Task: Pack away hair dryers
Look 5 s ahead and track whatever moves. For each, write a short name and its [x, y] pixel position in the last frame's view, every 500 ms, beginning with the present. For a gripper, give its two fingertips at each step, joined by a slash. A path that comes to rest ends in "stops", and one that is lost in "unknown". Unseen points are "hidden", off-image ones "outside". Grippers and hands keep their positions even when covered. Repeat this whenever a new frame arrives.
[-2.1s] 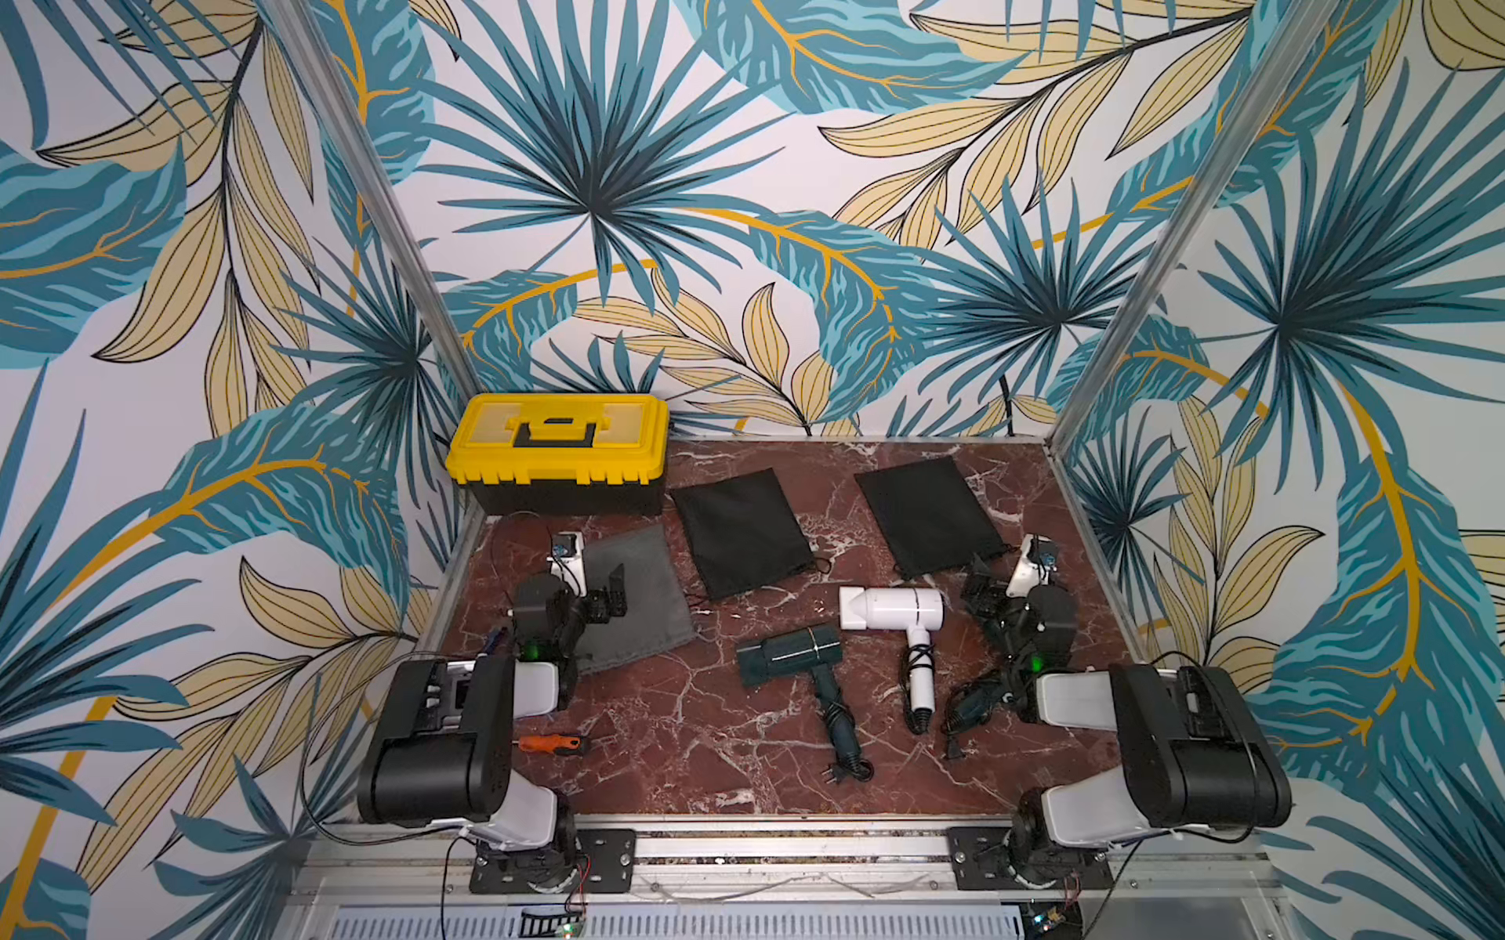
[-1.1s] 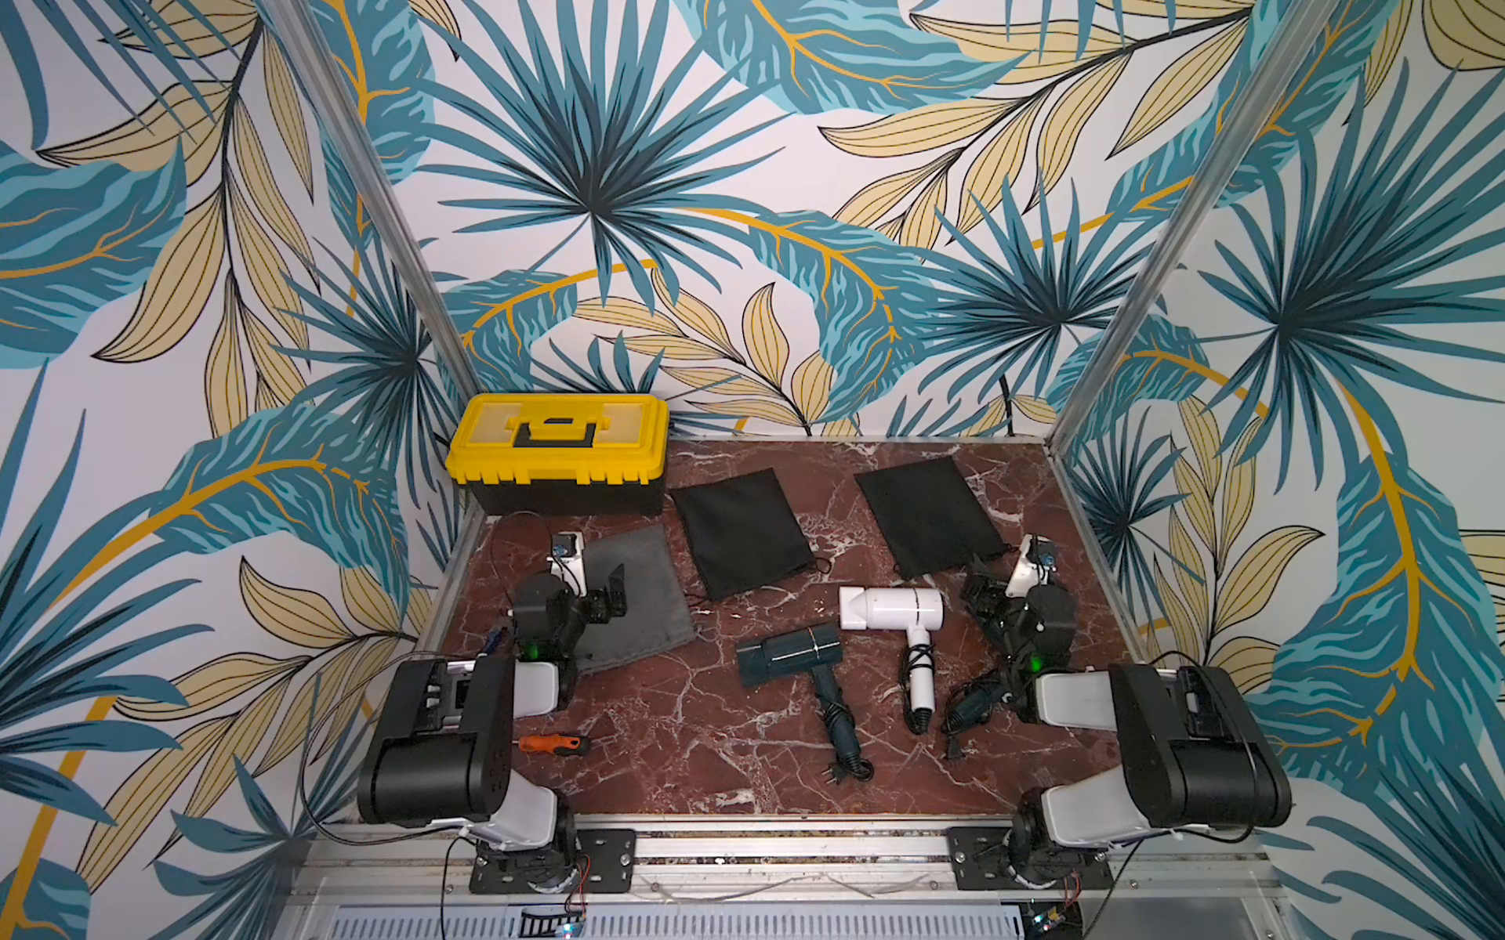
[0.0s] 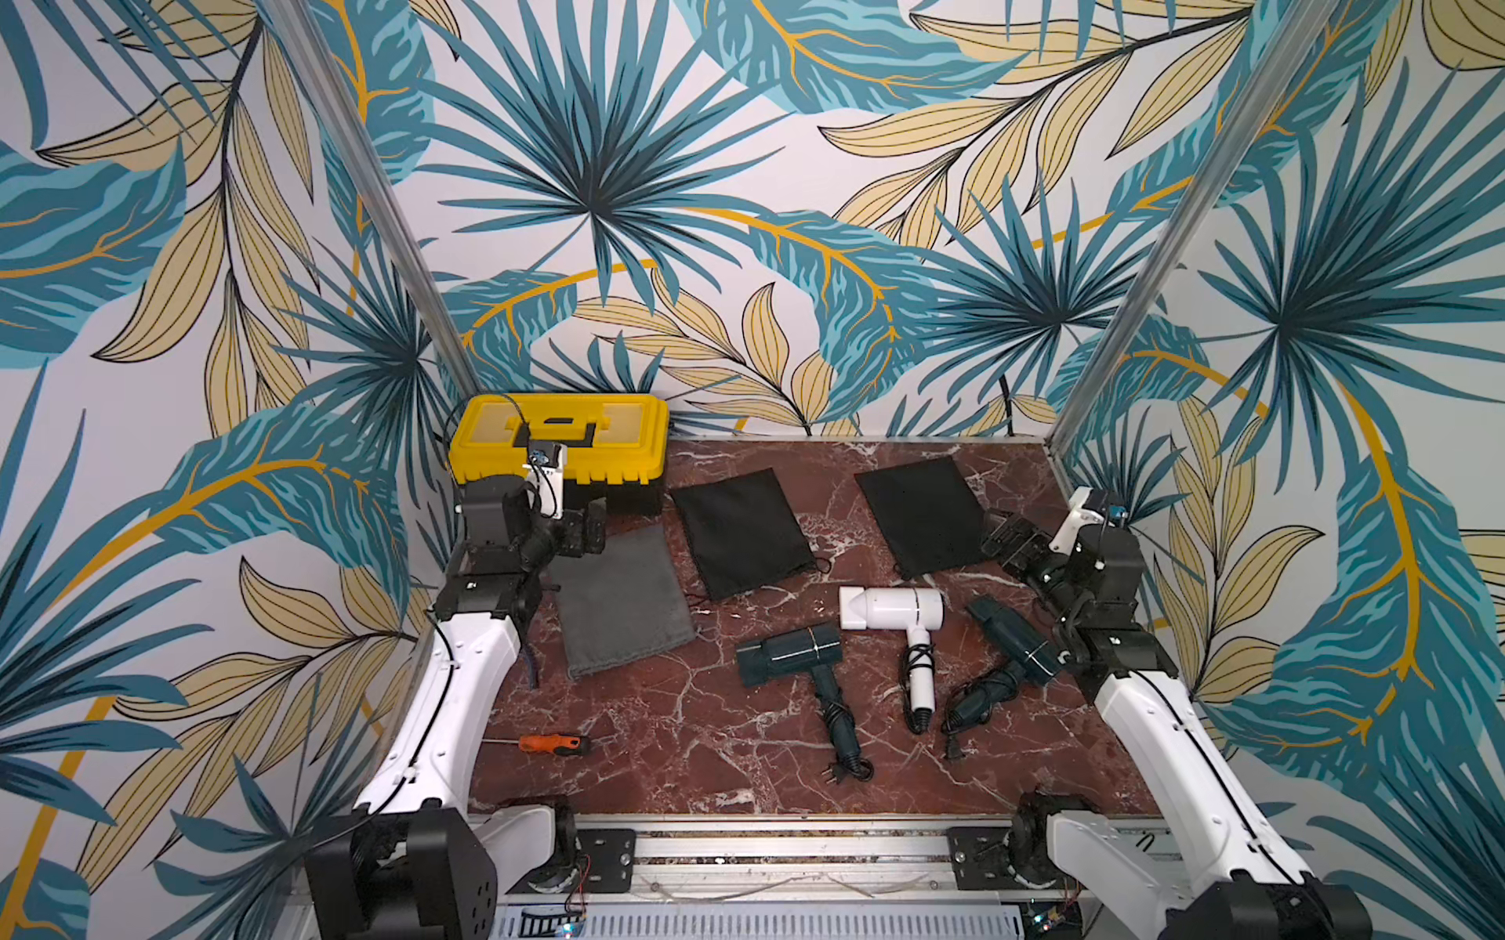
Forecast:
dark teal hair dryer: [807, 679] [807, 679] [807, 679] [807, 679] [807, 679] [806, 668] [793, 627] [779, 585] [765, 567] [749, 571] [745, 569]
robot's left gripper: [544, 497]/[607, 506] [584, 520]/[640, 531] [610, 533]/[662, 548] [614, 540]/[665, 554] [612, 538]/[665, 550] [617, 531]/[669, 541] [680, 525]/[716, 546] [717, 541]/[743, 566] [725, 545]/[749, 570] [734, 552]/[752, 572] [734, 563]/[746, 578]
robot's right gripper: [991, 506]/[1038, 533] [901, 593]/[937, 603] [834, 669]/[875, 667] [819, 710]/[863, 702] [818, 730]/[853, 721] [821, 721]/[843, 715] [810, 643]/[832, 630] [815, 609]/[836, 592] [801, 605]/[821, 586] stops

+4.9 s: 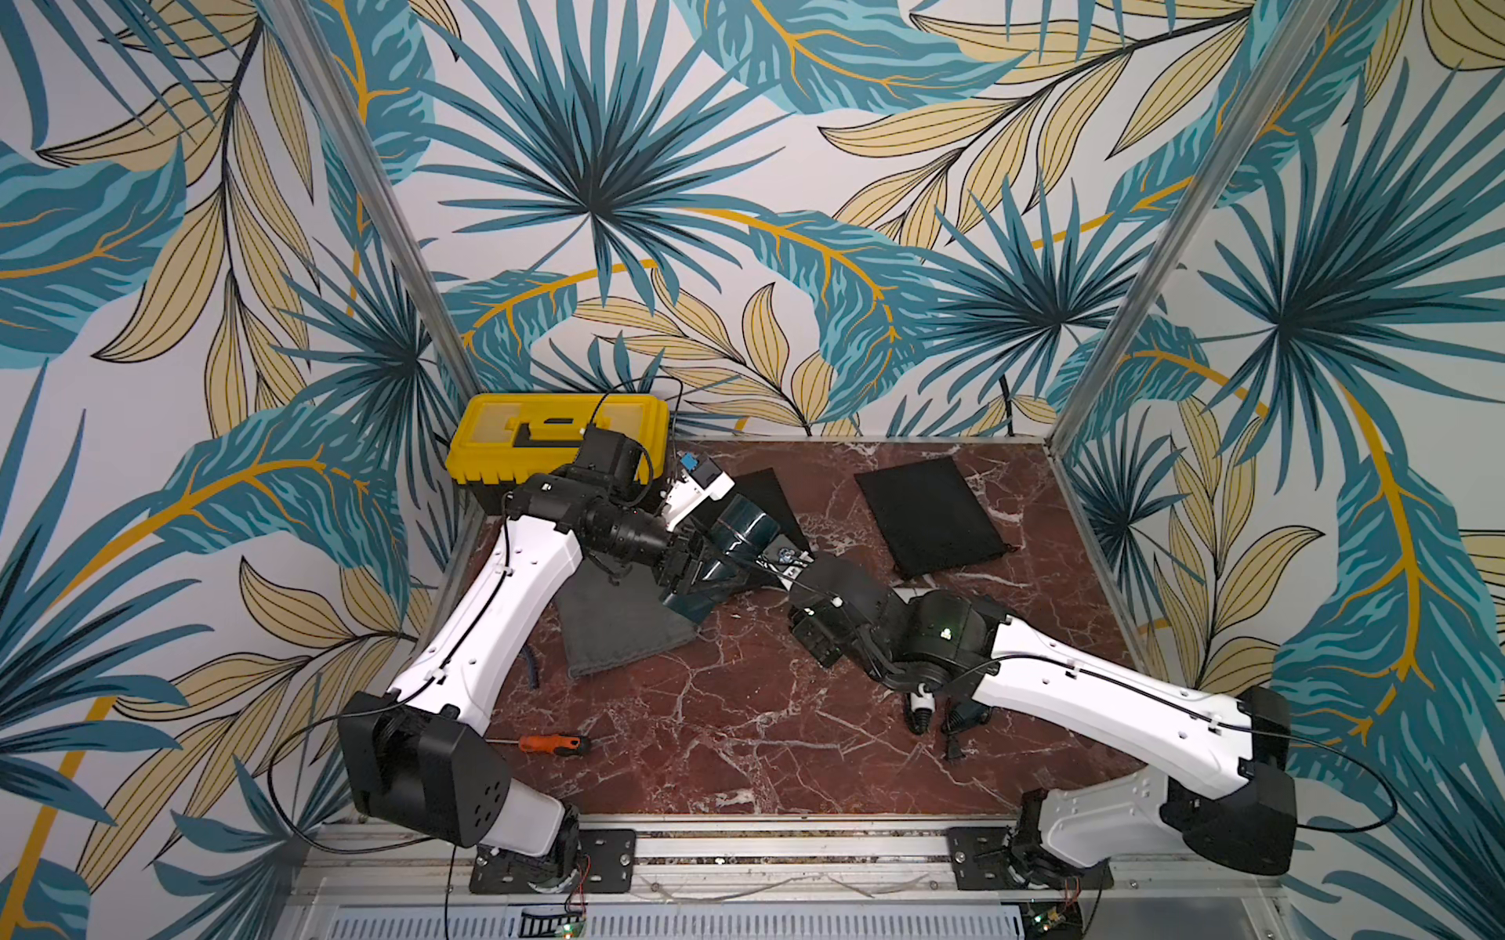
dark teal hair dryer: [745, 569] [745, 569] [745, 571] [750, 583] [748, 583] [746, 581] [744, 579] [736, 576] [727, 555] [717, 552] [728, 560]
robot's right gripper: [794, 597]/[814, 577] [793, 599]/[813, 579] [790, 604]/[812, 580] [785, 630]/[820, 592] [805, 652]/[836, 617] [794, 649]/[817, 622] [786, 650]/[798, 632] [767, 640]/[780, 627] [727, 604]/[741, 595] [712, 591]/[727, 586] [734, 614]/[762, 594]

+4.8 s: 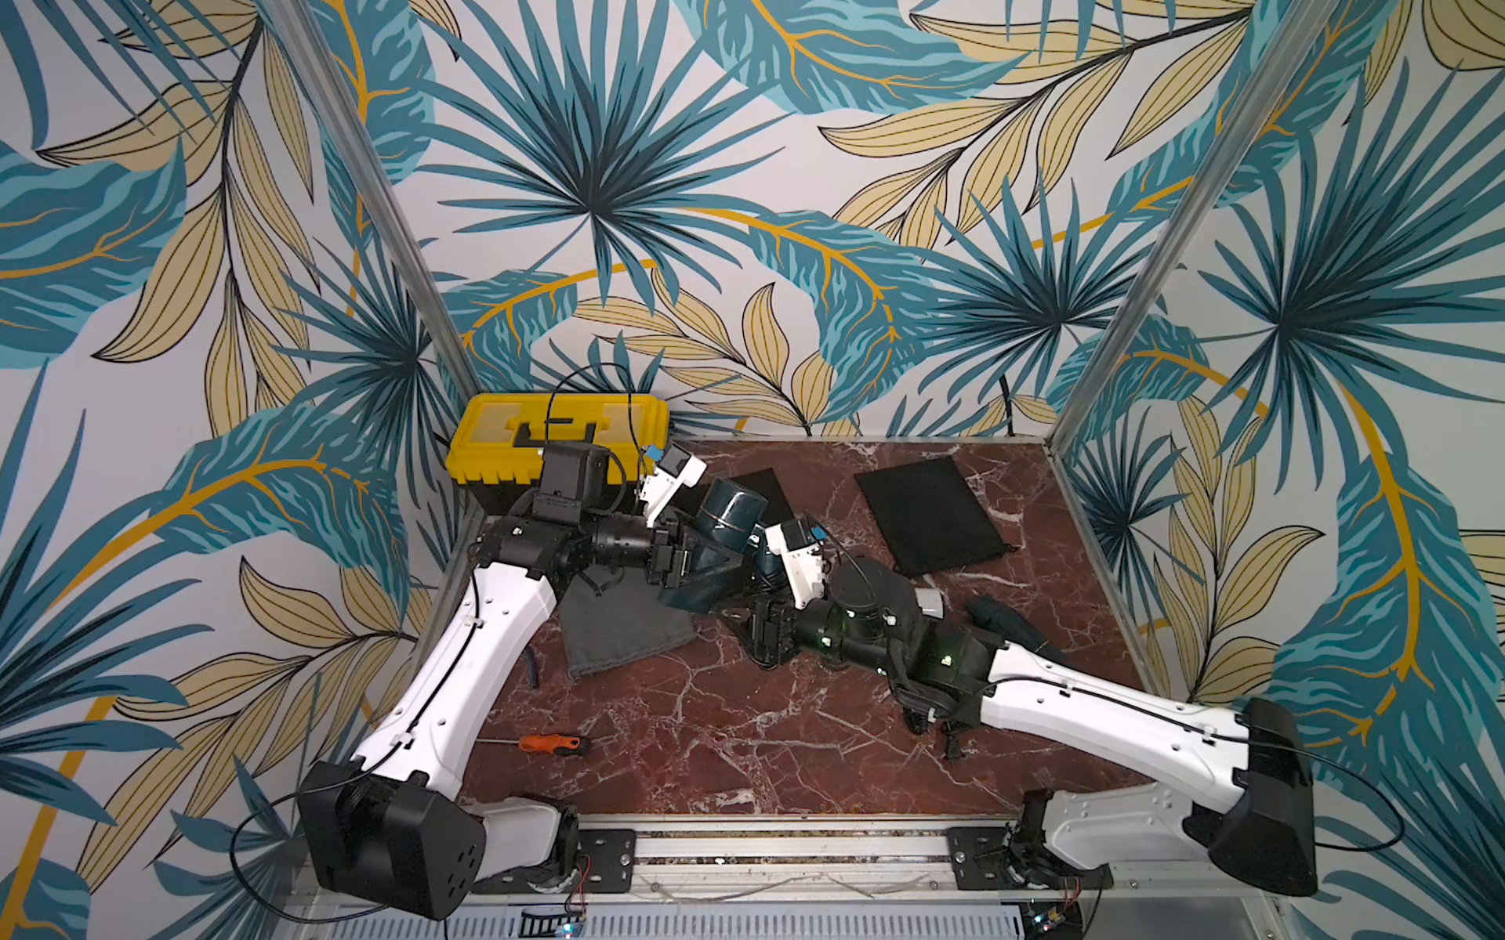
dark teal hair dryer: [727, 557] [730, 566] [731, 566] [724, 563] [722, 564] [725, 559] [729, 548] [733, 542] [737, 546] [803, 548] [857, 553]
robot's left gripper: [730, 547]/[741, 561] [735, 560]/[739, 572] [735, 559]/[738, 573] [729, 551]/[733, 567] [728, 550]/[733, 566] [731, 547]/[737, 559] [732, 536]/[738, 542] [734, 533]/[740, 537] [731, 527]/[739, 534] [663, 494]/[700, 511] [619, 615]/[649, 657]
robot's right gripper: [712, 602]/[738, 587] [771, 627]/[796, 603] [753, 631]/[764, 621] [727, 616]/[739, 608] [713, 609]/[725, 600] [732, 611]/[752, 594] [725, 596]/[743, 584] [716, 584]/[726, 579] [717, 592]/[729, 587] [790, 583]/[807, 580] [861, 587]/[880, 585]

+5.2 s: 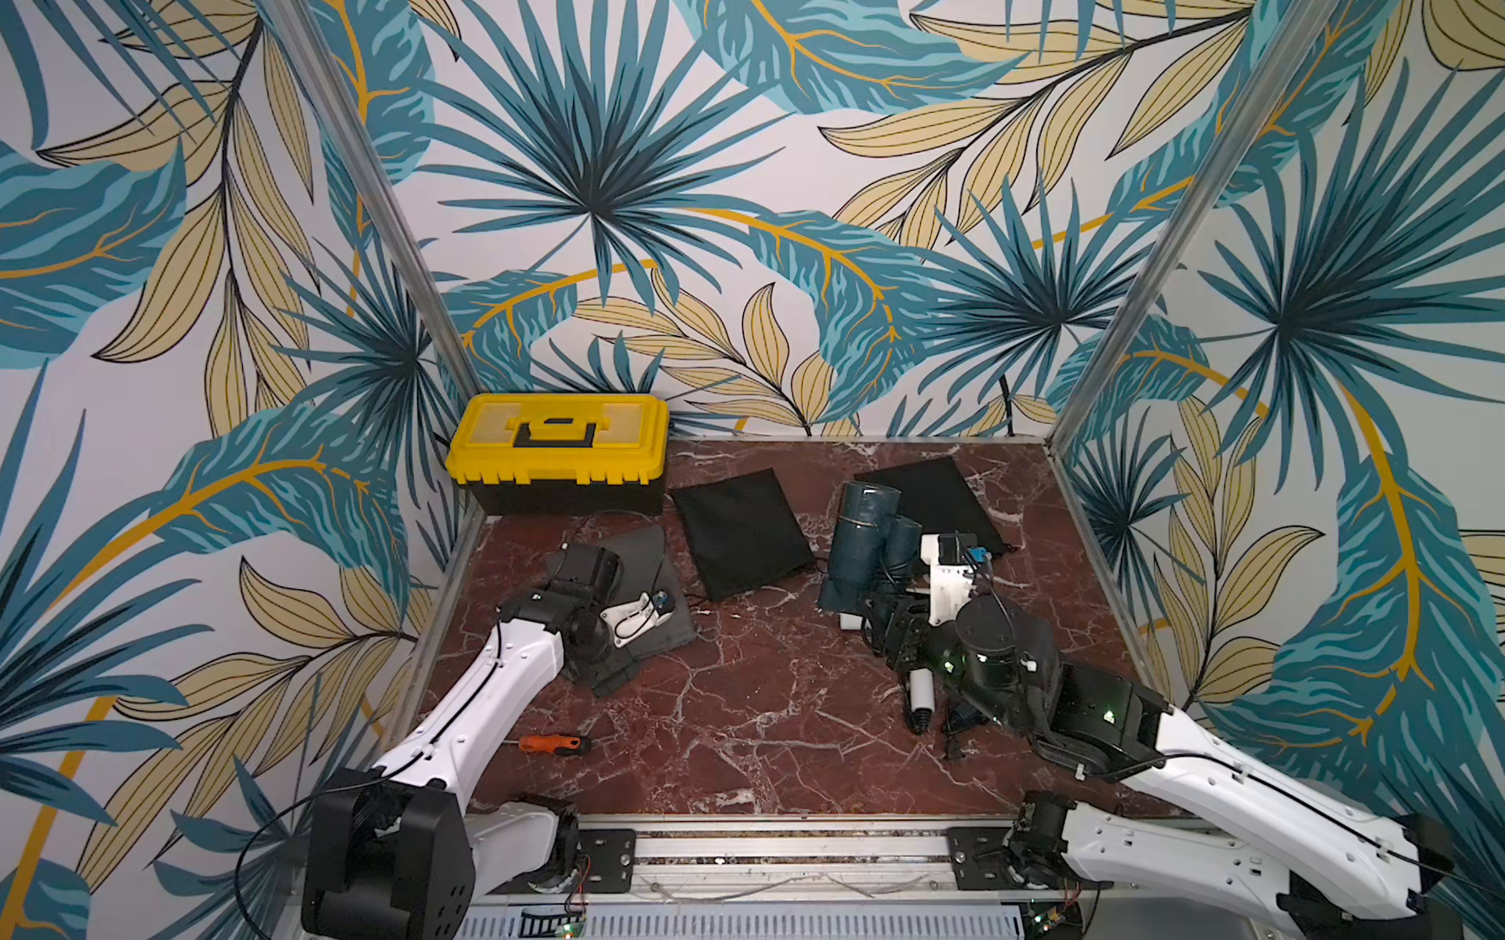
dark teal hair dryer: [868, 557] [880, 566] [880, 566] [880, 566] [883, 567] [873, 577] [805, 619] [748, 650] [727, 656] [706, 663] [717, 656]
grey drawstring pouch: [621, 602] [621, 601] [621, 599] [621, 598] [621, 594] [625, 592] [646, 591] [662, 585] stops
robot's left gripper: [605, 635]/[630, 679] [596, 650]/[609, 684] [598, 647]/[606, 669] [595, 653]/[601, 677] [597, 658]/[597, 660] [600, 638]/[600, 638] [633, 590]/[633, 590] [660, 573]/[660, 573] [676, 575]/[676, 575] [685, 582]/[685, 582] [691, 586]/[691, 586]
robot's right gripper: [863, 589]/[881, 587] [871, 600]/[889, 598] [871, 599]/[889, 597] [874, 599]/[892, 597] [874, 599]/[892, 597] [876, 606]/[894, 603] [803, 646]/[817, 642] [749, 678]/[760, 677] [718, 691]/[729, 692] [708, 688]/[720, 688] [716, 678]/[731, 676]

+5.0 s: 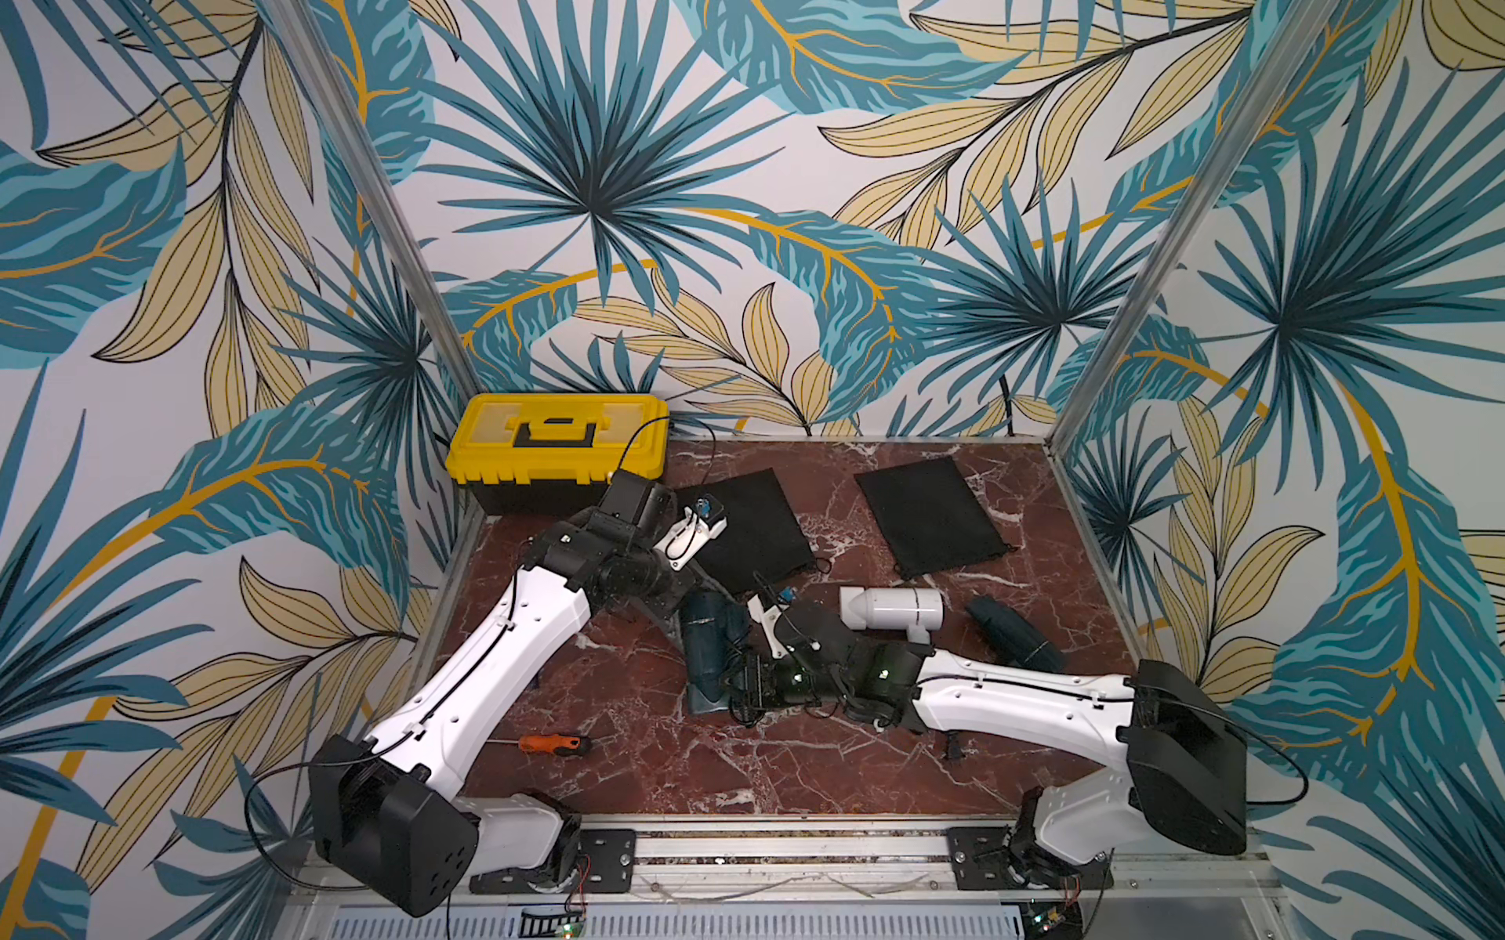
dark teal hair dryer: [717, 656] [701, 672] [705, 658] [707, 646] [704, 642] [699, 642] [698, 649] [745, 649] [687, 627] [706, 634] [725, 640]
grey drawstring pouch: [673, 590] [673, 597] [680, 611] [686, 619] [685, 622] [675, 621] [666, 630] [727, 646] [670, 620] [688, 627] [707, 633]
robot's left gripper: [691, 586]/[691, 586] [701, 590]/[701, 590] [708, 597]/[708, 597] [713, 614]/[713, 614] [721, 625]/[721, 625] [717, 589]/[717, 589] [718, 592]/[718, 592] [713, 586]/[713, 586] [710, 580]/[710, 580] stops
robot's right gripper: [716, 678]/[731, 676] [701, 702]/[718, 695] [699, 679]/[716, 675] [703, 656]/[718, 655] [698, 642]/[712, 644] [691, 635]/[708, 638] [688, 632]/[712, 636] [753, 626]/[782, 624] [763, 609]/[787, 606] [767, 620]/[790, 617] [749, 623]/[774, 619]

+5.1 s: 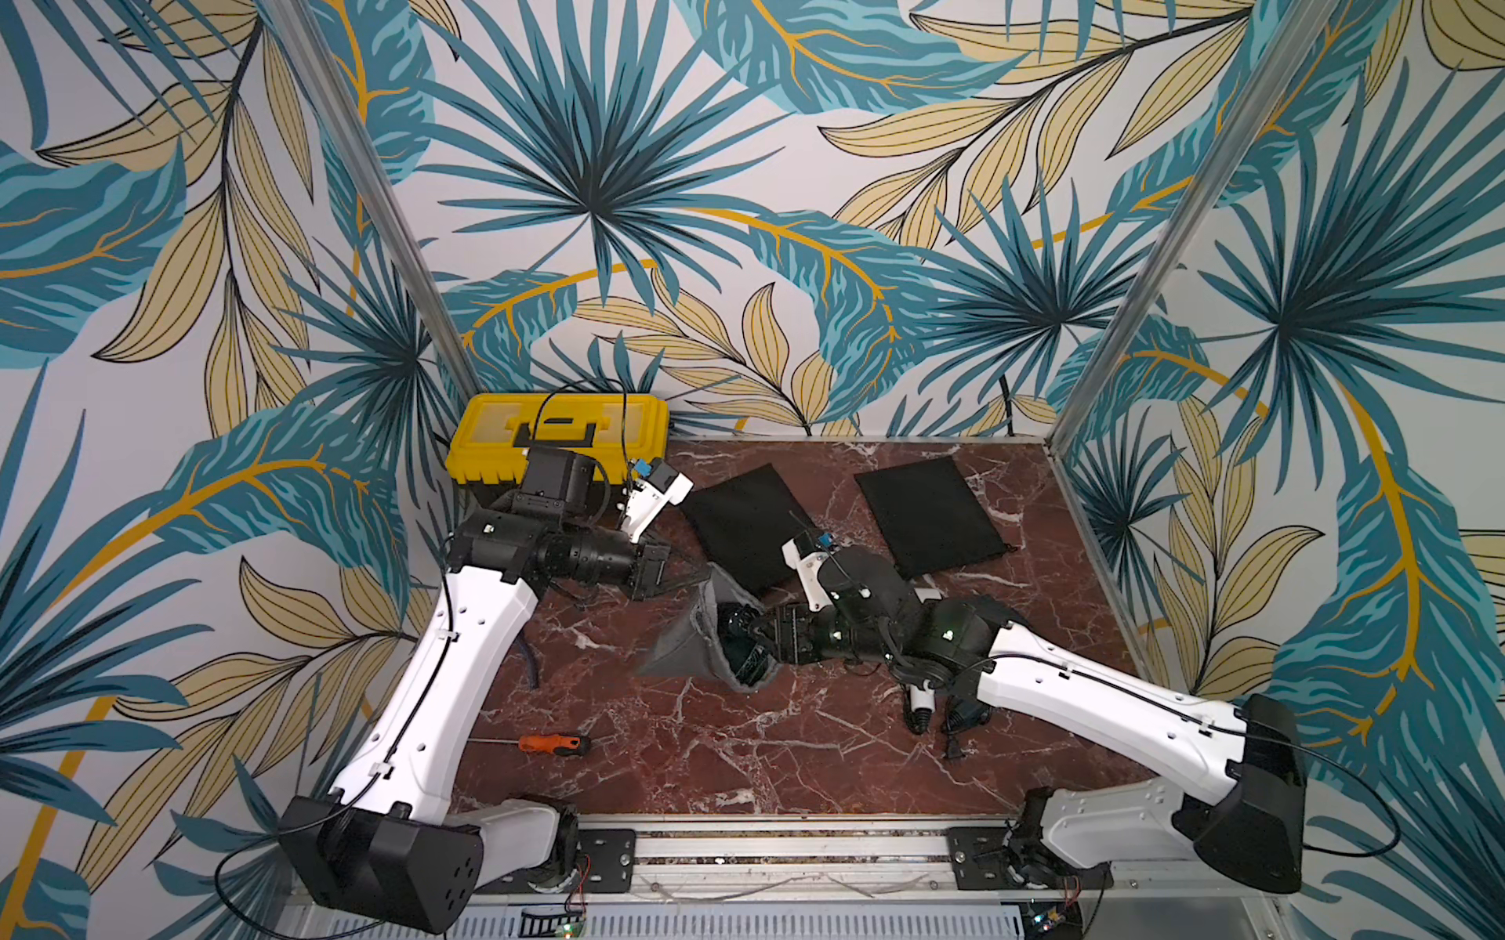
grey drawstring pouch: [710, 634] [705, 633] [703, 632] [717, 633] [730, 634] [742, 634] [747, 634] [752, 634] [758, 634] stops
robot's left gripper: [709, 574]/[709, 574] [710, 573]/[710, 573] [711, 573]/[711, 573] [711, 574]/[711, 574] [707, 585]/[707, 585] [693, 589]/[700, 592] [678, 610]/[697, 633] [646, 640]/[666, 695] [657, 629]/[673, 680] [674, 606]/[691, 652] [696, 605]/[705, 632]
robot's right gripper: [746, 624]/[772, 618] [742, 616]/[765, 610] [744, 614]/[763, 608] [746, 610]/[763, 605] [754, 606]/[755, 606] [757, 596]/[757, 596] [760, 601]/[761, 601] [756, 602]/[756, 602] [767, 593]/[767, 593] [764, 602]/[764, 602] [761, 603]/[761, 603]

